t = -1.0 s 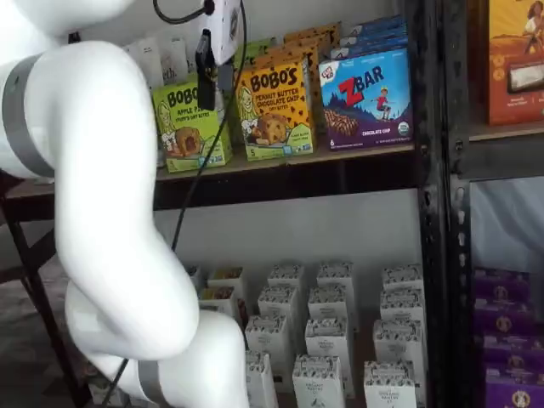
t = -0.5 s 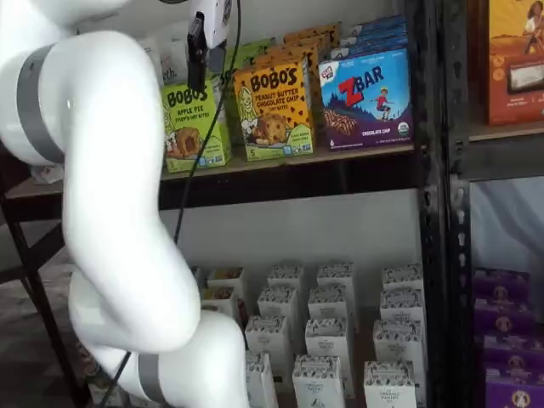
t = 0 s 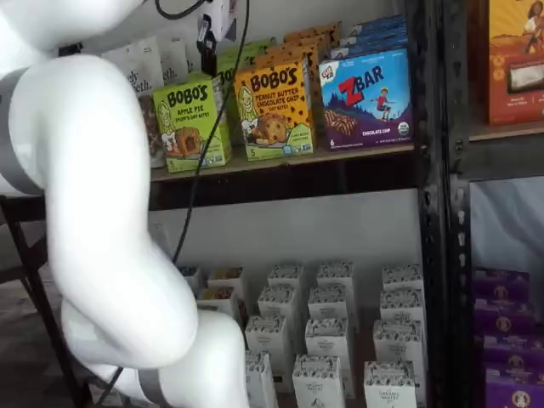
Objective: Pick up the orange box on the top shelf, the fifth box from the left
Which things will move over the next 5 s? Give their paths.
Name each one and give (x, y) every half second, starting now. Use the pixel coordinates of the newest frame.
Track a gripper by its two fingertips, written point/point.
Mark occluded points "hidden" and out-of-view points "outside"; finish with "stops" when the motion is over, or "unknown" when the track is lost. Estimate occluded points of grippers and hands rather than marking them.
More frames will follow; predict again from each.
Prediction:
gripper: (212, 71)/(230, 38) (236, 76)/(249, 39) (252, 90)/(263, 58) (258, 96)/(268, 69) (256, 102)/(267, 78) (256, 107)/(267, 85) (256, 106)/(266, 87) (258, 105)/(266, 90) (258, 105)/(266, 89) (258, 103)/(264, 92) (256, 102)/(262, 92)

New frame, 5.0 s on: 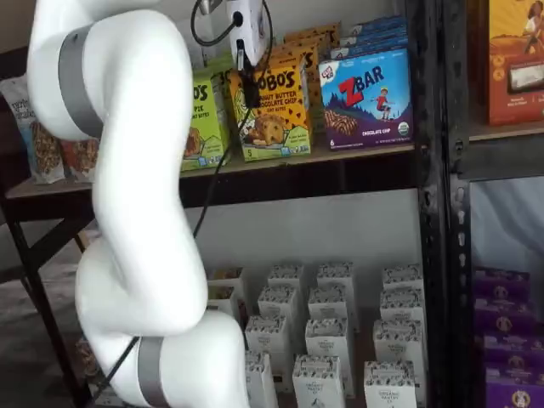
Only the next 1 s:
orange Bobo's peanut butter chocolate chip box: (271, 110) (258, 110) (245, 112)
gripper: (256, 102)/(262, 92) (245, 96)/(251, 86) (231, 93)/(238, 84)

